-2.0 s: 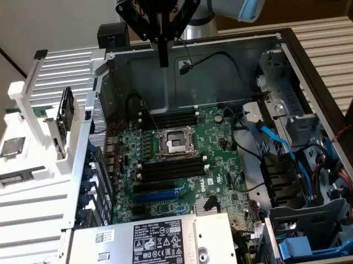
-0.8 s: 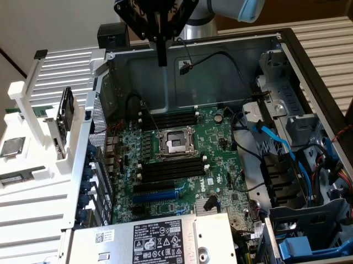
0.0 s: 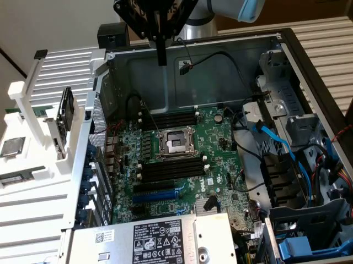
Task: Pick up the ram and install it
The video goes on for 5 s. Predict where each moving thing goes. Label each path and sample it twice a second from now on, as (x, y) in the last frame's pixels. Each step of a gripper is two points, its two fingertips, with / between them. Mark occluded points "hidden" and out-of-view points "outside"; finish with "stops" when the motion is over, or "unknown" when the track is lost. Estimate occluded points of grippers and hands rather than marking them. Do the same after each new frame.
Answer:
black robot gripper: (162, 65)/(163, 64) (162, 65)/(162, 64) (161, 65)/(162, 64) (161, 65)/(161, 64) (154, 66)/(155, 65) (148, 67)/(148, 65) (141, 67)/(142, 66) (135, 68)/(136, 67) (121, 70)/(123, 69) (108, 72)/(109, 70) (95, 73)/(97, 72)

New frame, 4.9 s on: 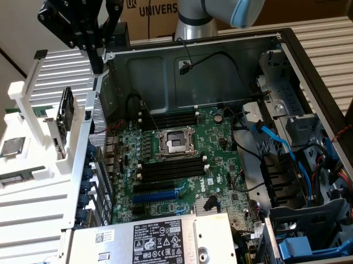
black robot gripper: (97, 73)/(99, 71) (88, 74)/(89, 73) (72, 76)/(74, 74) (53, 79)/(56, 76) (37, 82)/(40, 79) (22, 84)/(26, 82) (9, 86)/(13, 83) (1, 87)/(4, 84) outside outside outside

